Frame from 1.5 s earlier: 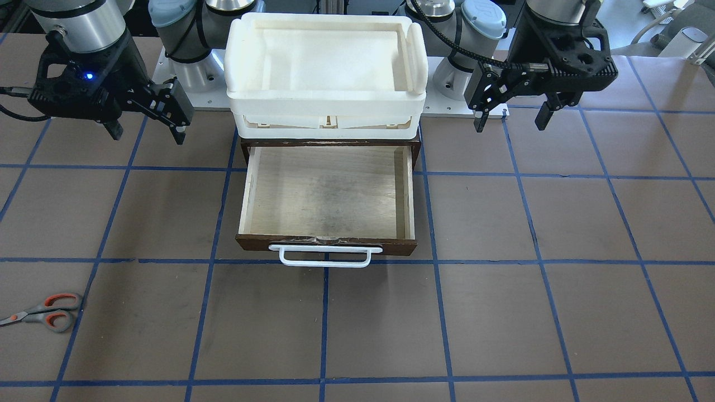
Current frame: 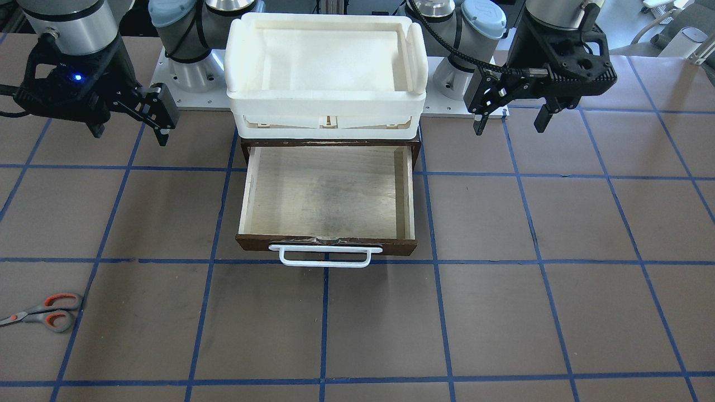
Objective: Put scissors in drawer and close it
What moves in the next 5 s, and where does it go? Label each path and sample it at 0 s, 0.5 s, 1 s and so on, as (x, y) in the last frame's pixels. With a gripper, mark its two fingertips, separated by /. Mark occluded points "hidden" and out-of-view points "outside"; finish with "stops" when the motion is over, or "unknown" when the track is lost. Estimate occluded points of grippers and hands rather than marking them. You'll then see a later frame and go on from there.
left gripper: (97, 137)/(163, 144) (83, 142)/(152, 143) (69, 147)/(140, 142) (53, 155)/(124, 142) (28, 172)/(92, 144) (14, 207)/(64, 166) outside outside outside (3, 342)/(18, 323) (6, 346)/(20, 320)

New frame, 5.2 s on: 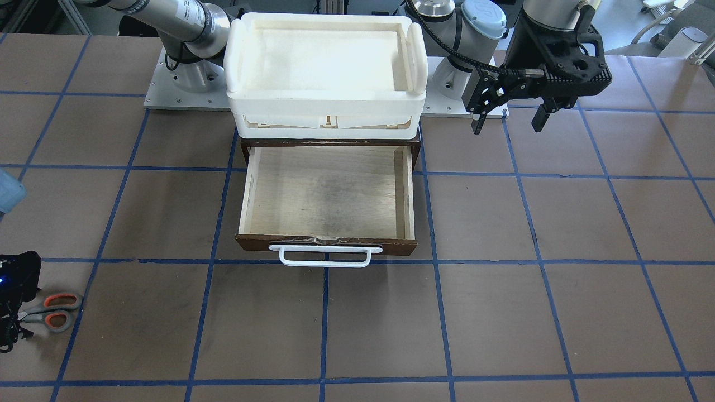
orange-handled scissors: (38, 314) (34, 313) (30, 313) (39, 306) (84, 281) (190, 254) (276, 221) (312, 205) (329, 195) stops
left gripper: (7, 347)/(20, 319) (6, 339)/(16, 316) (5, 330)/(13, 312) (16, 317)/(21, 303) (58, 289)/(62, 278) (159, 259)/(165, 248) (245, 224)/(252, 215) (284, 208)/(291, 198) (306, 199)/(311, 190) (311, 201)/(317, 190) (289, 204)/(300, 194)
right gripper: (477, 134)/(537, 131) (477, 134)/(537, 131) (476, 134)/(537, 131) (476, 134)/(536, 132) (476, 134)/(536, 132) (475, 136)/(535, 134) (451, 150)/(511, 149) (448, 149)/(509, 148) (457, 140)/(519, 140) stops

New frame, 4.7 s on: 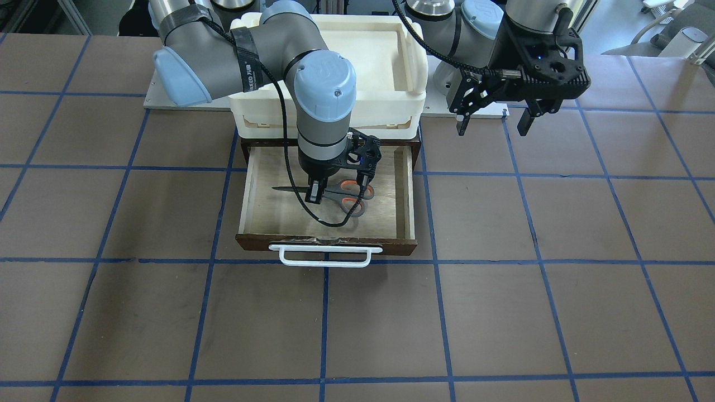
left gripper: (312, 202)/(317, 191) (279, 205)/(292, 195) (246, 209)/(267, 199) (211, 208)/(241, 200) (170, 196)/(214, 191) (129, 184)/(186, 183) (100, 173)/(166, 175) (105, 165)/(171, 167) (110, 156)/(176, 159) (107, 154)/(174, 158) (103, 154)/(170, 160)
right gripper: (460, 135)/(522, 135) (463, 143)/(526, 143) (465, 151)/(530, 151) (456, 171)/(523, 171) (416, 226)/(485, 227) (375, 282)/(447, 284) (342, 322)/(415, 325) (332, 315)/(404, 318) (323, 308)/(393, 312) (321, 298)/(391, 302) (322, 287)/(391, 292)

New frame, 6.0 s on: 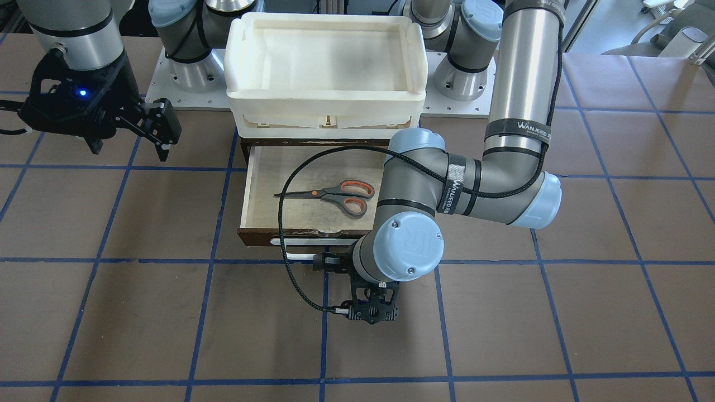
orange-handled scissors: (332, 195) (333, 188) (334, 179) (335, 172) (333, 165) (331, 159) (328, 154) (328, 154) (328, 154) hidden hidden
wooden drawer with white handle: (328, 195) (329, 188) (330, 179) (332, 172) (332, 165) (331, 159) (331, 154) (331, 154) (331, 154) (331, 149) (331, 145)
right gripper: (324, 268)/(392, 272) (327, 258)/(394, 262) (331, 242)/(398, 247) (333, 232)/(400, 238) (335, 222)/(402, 228) (337, 211)/(403, 216) (338, 201)/(404, 206) (338, 194)/(404, 200) (339, 186)/(405, 193) (340, 176)/(406, 183) (340, 171)/(406, 178)

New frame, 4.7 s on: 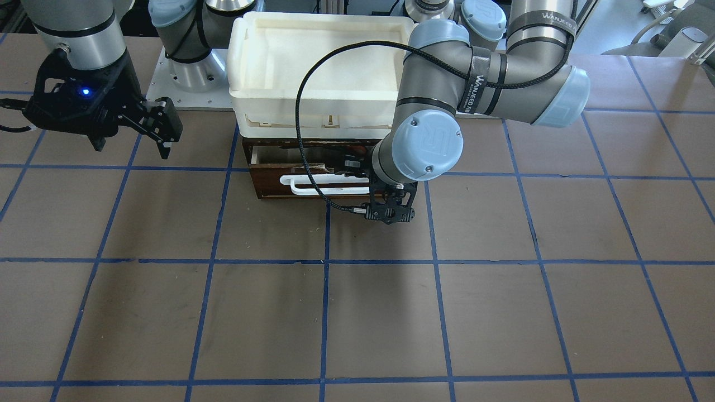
left gripper: (98, 151)/(165, 157) (98, 151)/(165, 157) (98, 151)/(165, 157) (98, 151)/(165, 157) (99, 150)/(166, 157) (102, 148)/(168, 155) (104, 146)/(170, 153) (114, 144)/(178, 149) (127, 142)/(190, 144) stops
right gripper: (341, 173)/(407, 180) (340, 170)/(406, 177) (340, 168)/(406, 174) (340, 165)/(406, 171) (348, 165)/(413, 171) (365, 168)/(432, 175) (382, 172)/(450, 179) (406, 169)/(473, 175) (430, 159)/(495, 164) (436, 152)/(500, 157) (443, 145)/(506, 149)

